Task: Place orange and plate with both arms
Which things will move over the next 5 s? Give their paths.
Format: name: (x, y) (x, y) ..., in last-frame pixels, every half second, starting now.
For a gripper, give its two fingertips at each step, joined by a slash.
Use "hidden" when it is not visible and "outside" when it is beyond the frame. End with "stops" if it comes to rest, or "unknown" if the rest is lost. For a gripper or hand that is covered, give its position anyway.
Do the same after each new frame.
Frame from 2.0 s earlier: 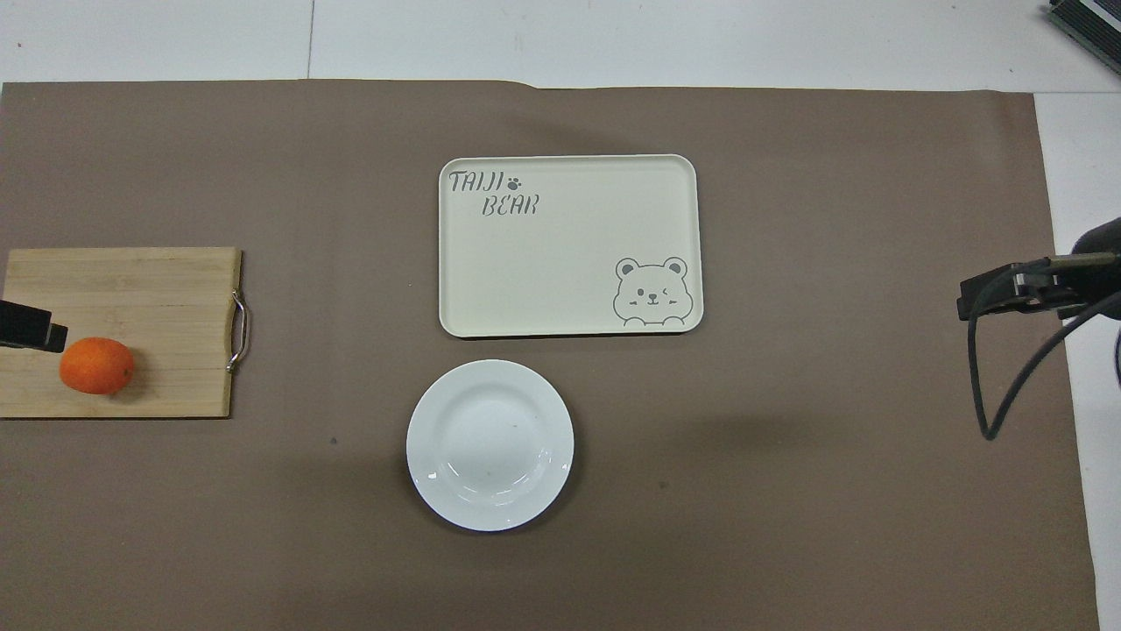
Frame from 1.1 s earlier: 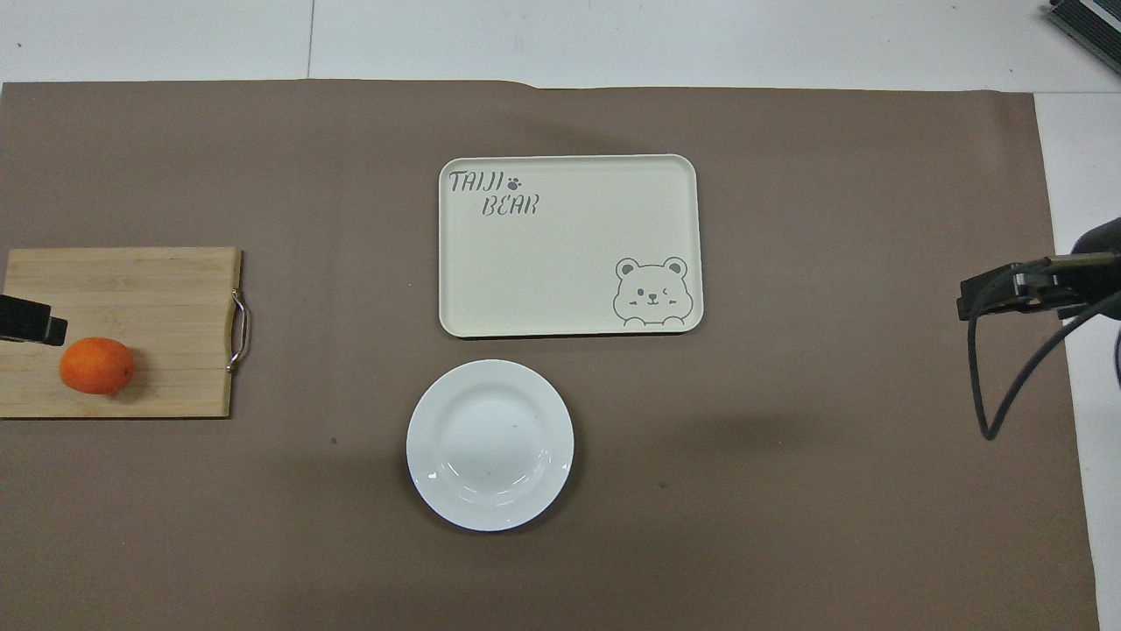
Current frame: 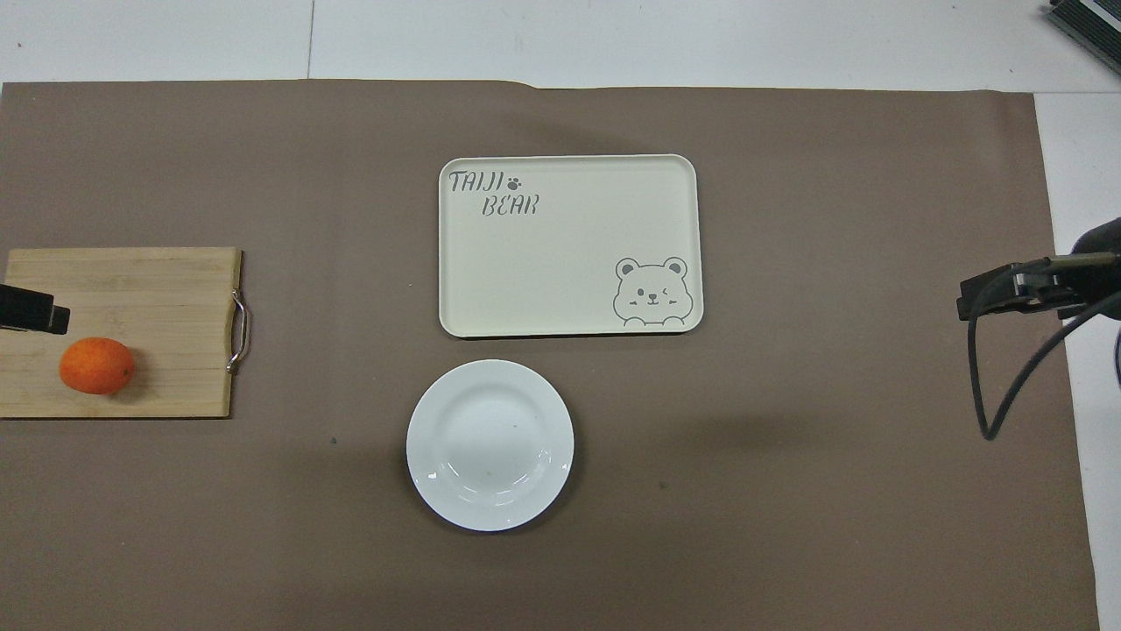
robot's left gripper: (54, 319)/outside (65, 336)/outside (91, 355)/outside (103, 356)/(14, 358) (101, 363)/(19, 368) (91, 361)/(16, 370) (106, 344)/(35, 352) (109, 337)/(39, 341) (119, 352)/(53, 357) stops

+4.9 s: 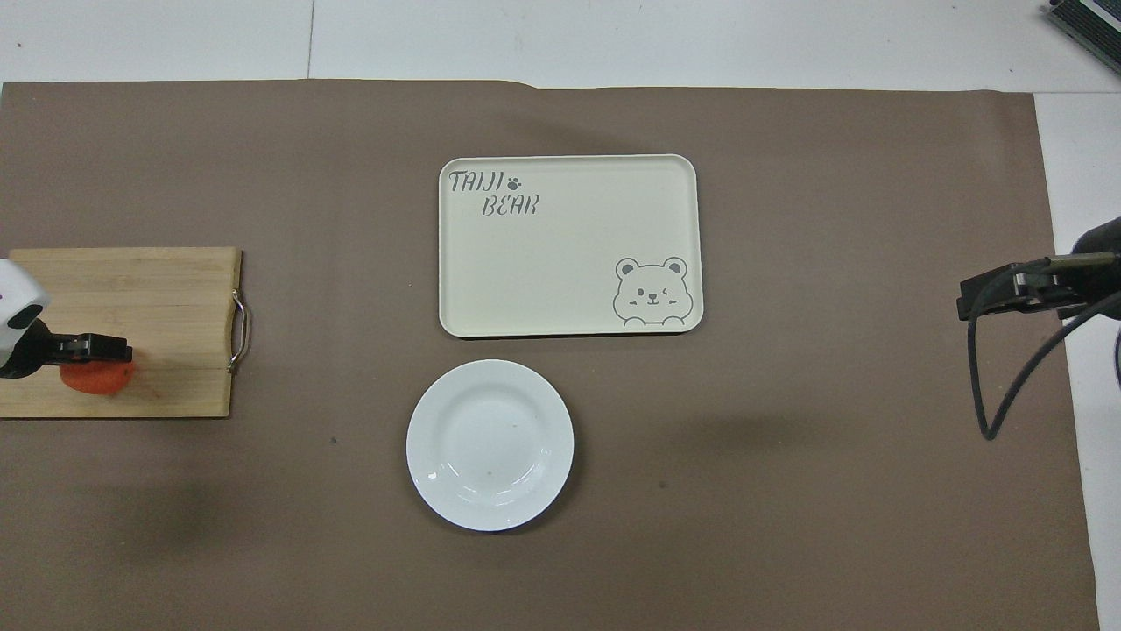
orange: (96, 366) (96, 366) (95, 361) (154, 351) (274, 379) (386, 410) (461, 436) (500, 438) stops
robot's left gripper: (121, 352)/(55, 357) (118, 353)/(65, 356) (117, 348)/(64, 351) (175, 335)/(119, 336) (303, 355)/(244, 363) (425, 393)/(367, 403) (492, 415)/(436, 421) (529, 421)/(478, 424) (526, 429)/(469, 433) (524, 426)/(459, 431) (456, 362)/(380, 370)

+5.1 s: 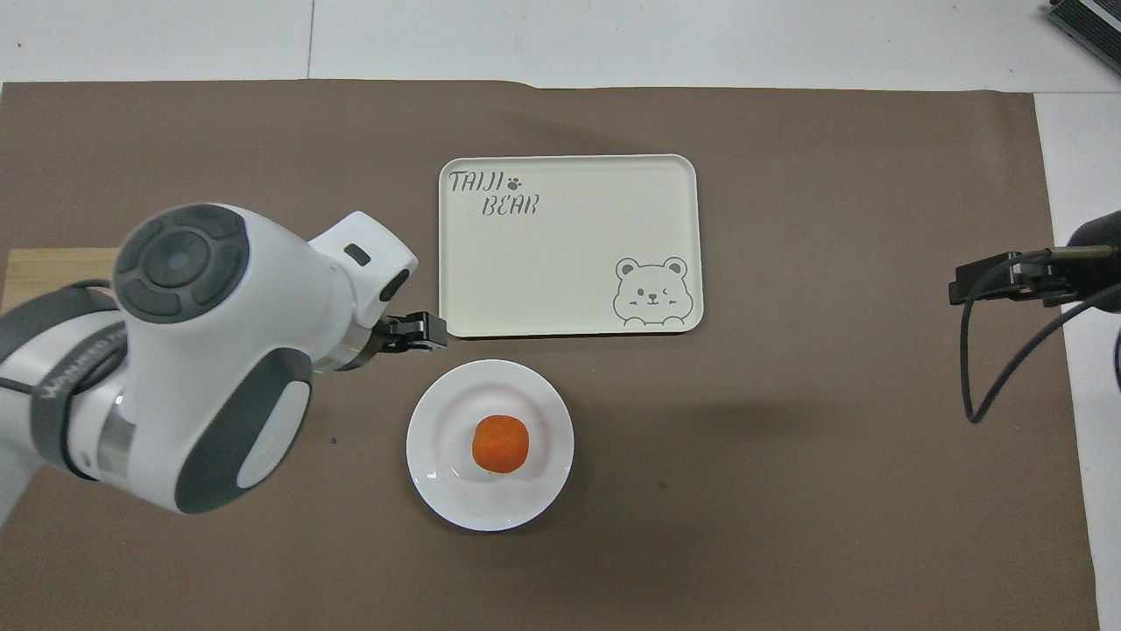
orange: (501, 443) (501, 443) (501, 443) (501, 443) (501, 443) (501, 443) (501, 443) (499, 446) (495, 455) (515, 427) (555, 361)
white round plate: (490, 445) (490, 445) (490, 445) (490, 445) (490, 445) (490, 445) (490, 445) (490, 445) (492, 431) (509, 390) (542, 325)
robot's left gripper: (424, 340)/(345, 347) (297, 288)/(212, 293) (199, 294)/(107, 299) (132, 317)/(32, 316) (60, 321)/outside (33, 306)/outside (66, 314)/outside stops
robot's right gripper: (1045, 296)/(956, 294) (947, 320)/(876, 312) (826, 334)/(767, 324) (739, 339)/(691, 322) (652, 368)/(611, 356) (608, 413)/(566, 410) (579, 445)/(551, 446) (549, 466)/(541, 465) (549, 456)/(545, 456) (562, 421)/(559, 420) (594, 357)/(591, 355)

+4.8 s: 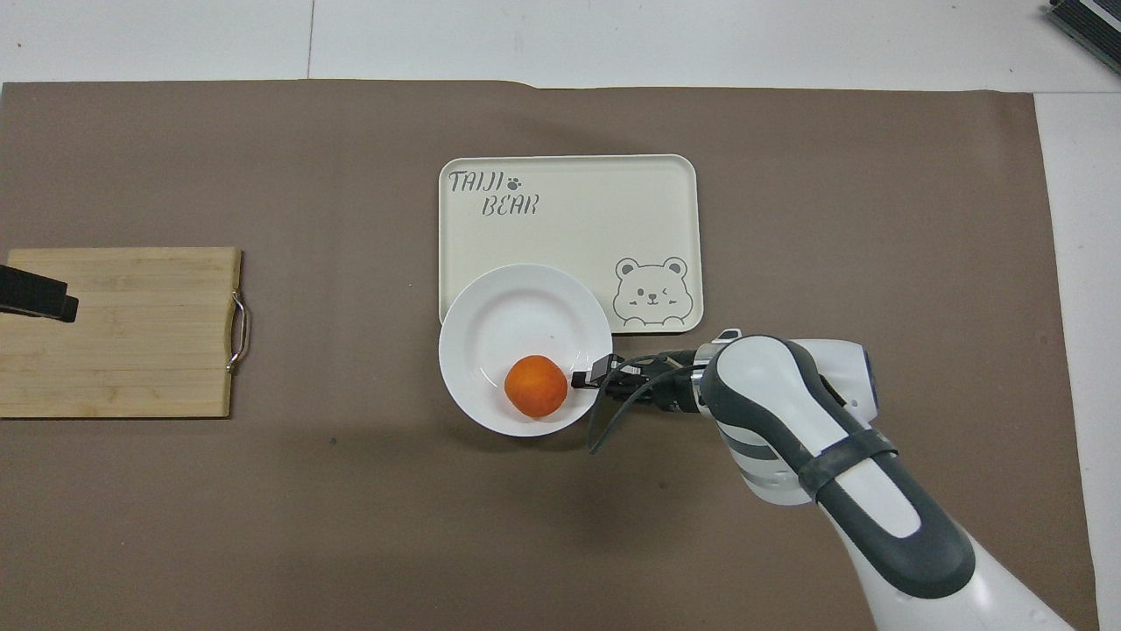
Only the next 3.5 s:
orange: (536, 386) (595, 309) (577, 279) (587, 268) stops
white round plate: (526, 349) (577, 276) (568, 246) stops
robot's right gripper: (578, 382)/(575, 380) (627, 310)/(624, 308) (613, 282)/(611, 279) (651, 269)/(632, 250) (770, 247)/(727, 227) (965, 243)/(897, 238) (1075, 287)/(984, 286) (1117, 332)/(1019, 332)

